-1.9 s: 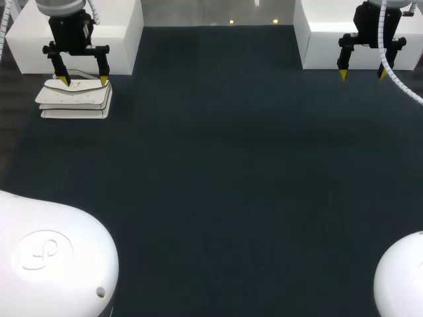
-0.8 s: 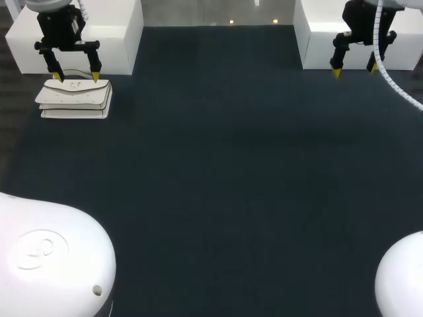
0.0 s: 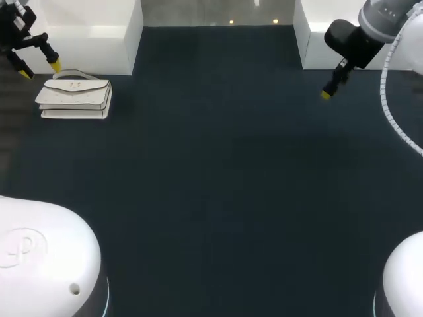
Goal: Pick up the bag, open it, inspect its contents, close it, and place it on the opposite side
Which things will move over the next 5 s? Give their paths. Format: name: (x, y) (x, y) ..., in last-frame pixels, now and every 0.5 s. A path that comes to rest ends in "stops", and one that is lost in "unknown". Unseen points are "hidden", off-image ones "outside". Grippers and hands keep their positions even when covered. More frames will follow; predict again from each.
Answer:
white handbag: (75, 98) (75, 98) (75, 98) (75, 98) (75, 98) (75, 98) (75, 98) (75, 98) (82, 99) (94, 103) (109, 107)
robot's left gripper: (42, 70) (34, 69) (37, 69) (35, 70) (34, 70) (33, 75) (36, 86) (42, 88) (46, 91) (62, 94) (77, 96)
robot's right gripper: (336, 82) (323, 91) (316, 95) (304, 96) (297, 95) stops

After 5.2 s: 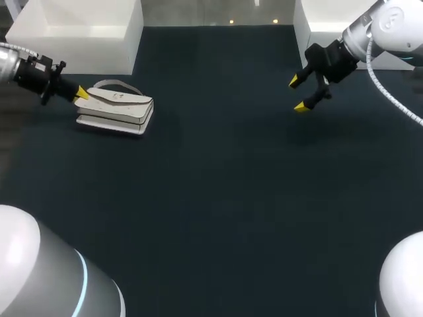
white handbag: (115, 109) (132, 114) (150, 120) (168, 123) (184, 125) (200, 124) (213, 123) (217, 123) stops
robot's left gripper: (83, 97) (103, 106) (116, 112) (136, 113) (152, 120) (168, 115) (182, 114) (184, 117) (176, 112) (181, 111) (188, 111)

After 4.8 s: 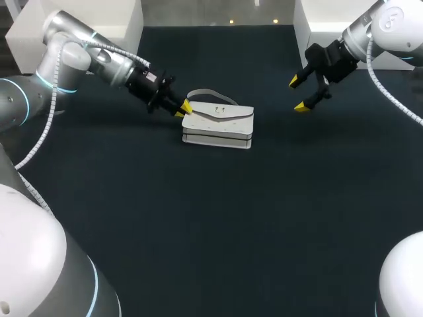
white handbag: (218, 123) (223, 124) (228, 126) (231, 124) (234, 122) (235, 120) (232, 119) (229, 118) stops
robot's left gripper: (185, 111) (189, 111) (195, 112) (197, 113) (202, 111) (202, 110) (200, 109) (196, 109) (193, 107) (183, 99) (170, 80)
robot's right gripper: (297, 95) (297, 95) (297, 95) (297, 95) (297, 95) (297, 95) (297, 95) (297, 95) (297, 95) (294, 88) (280, 84)

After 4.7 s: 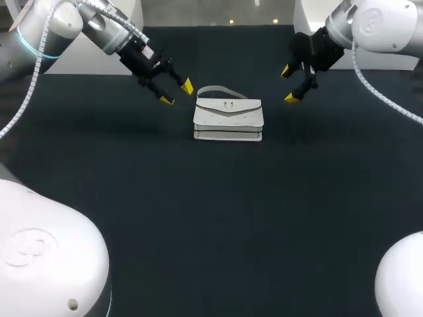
robot's left gripper: (178, 93) (167, 75) (164, 64) (167, 59) (170, 54) (178, 63) (187, 72) (190, 76) (195, 78) (201, 79) (204, 81)
robot's right gripper: (288, 85) (278, 84) (272, 78) (269, 81) (266, 85) (263, 89) (261, 94) (255, 98) (253, 109) (252, 120) (250, 120)

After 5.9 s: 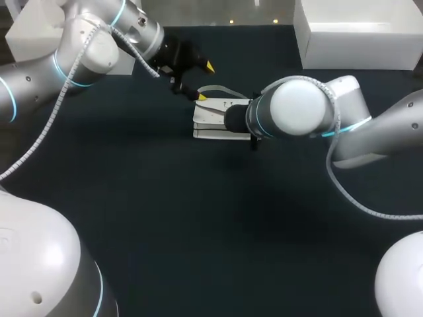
robot's left gripper: (206, 83) (207, 83) (208, 91) (211, 98) (212, 101) (215, 103) (216, 103) (216, 100) (212, 86) (208, 83) (210, 91)

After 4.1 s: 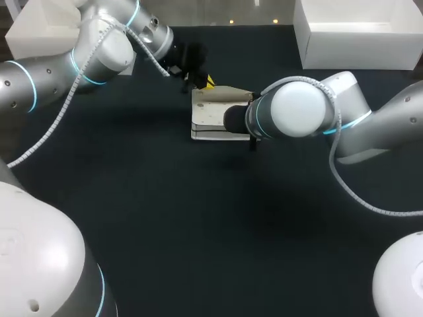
white handbag: (225, 114) (225, 115) (226, 115) (226, 115) (226, 113) (226, 111) (225, 108) (225, 102) (222, 100) (219, 98) (218, 98)
robot's left gripper: (210, 84) (209, 84) (211, 91) (213, 90) (213, 90) (213, 90) (213, 82) (212, 73) (209, 68) (207, 66) (205, 65)
robot's right gripper: (247, 122) (247, 122) (247, 122) (248, 122) (248, 122) (248, 122) (247, 119) (249, 107) (248, 94) (246, 86) (240, 85)

